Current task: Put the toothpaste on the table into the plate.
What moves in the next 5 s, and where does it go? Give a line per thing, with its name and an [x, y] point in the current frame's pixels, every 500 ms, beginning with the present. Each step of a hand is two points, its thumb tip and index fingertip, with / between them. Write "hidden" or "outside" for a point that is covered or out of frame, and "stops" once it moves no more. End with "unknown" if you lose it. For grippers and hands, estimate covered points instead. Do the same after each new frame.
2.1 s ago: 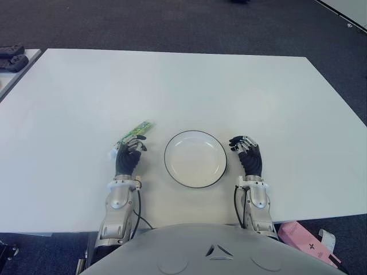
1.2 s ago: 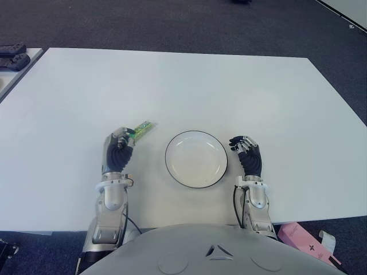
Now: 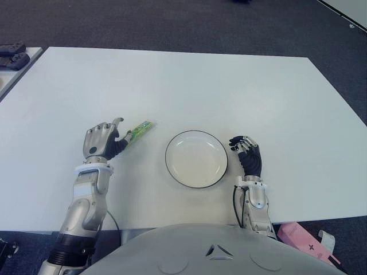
green toothpaste tube: [132, 138] [132, 138] [131, 138] [133, 137] [139, 135] [141, 132] [138, 132] [137, 132] [138, 135] [140, 139] [140, 140]
left robot hand: [130, 131]/[123, 120] [137, 138]/[131, 125] [142, 141]/[136, 128] [144, 140]/[137, 128] [150, 140]/[144, 128] [151, 138]/[146, 125] [143, 131]/[141, 122] [137, 127]/[138, 122] [136, 129]/[138, 124] [134, 130]/[137, 125] [134, 132]/[137, 127]

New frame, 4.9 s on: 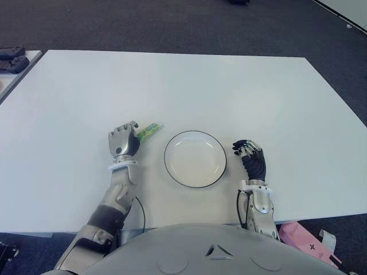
left robot hand: [134, 131]/[137, 127] [134, 133]/[136, 129] [138, 134]/[129, 125] [138, 141]/[124, 123] [139, 143]/[128, 124] [142, 142]/[132, 124] [148, 142]/[136, 124] [154, 143]/[141, 124] [159, 145]/[146, 125] [161, 144]/[149, 126] [164, 144]/[152, 127]

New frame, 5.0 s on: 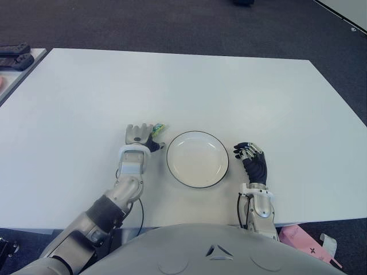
green toothpaste tube: [144, 141] [144, 142] [144, 143] [146, 143] [145, 143] [143, 143] [140, 140] [150, 126] [161, 113] [181, 121] [196, 135]
left robot hand: [164, 144]/[152, 127] [160, 142]/[154, 129] [157, 140]/[156, 131] [155, 140]/[156, 132] [154, 140]/[156, 132] [152, 140]/[154, 130] [150, 137]/[153, 126] [157, 124]/[161, 112] [167, 113]/[173, 99] [186, 123]/[197, 110] [200, 139]/[213, 128]

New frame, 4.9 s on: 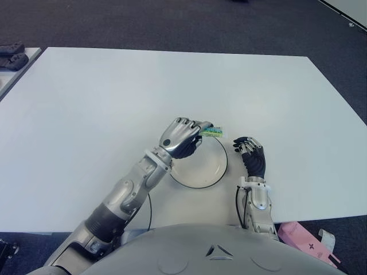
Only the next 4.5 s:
green toothpaste tube: [196, 132] [196, 144] [196, 155] [201, 166] stops
left robot hand: [200, 136]/[213, 125] [202, 150]/[212, 138] [204, 163]/[212, 150] [210, 176]/[216, 148] [211, 178]/[216, 146] [209, 170]/[212, 136] [198, 148]/[186, 112] [184, 144]/[172, 116] [170, 141]/[157, 121] [155, 137]/[143, 125]

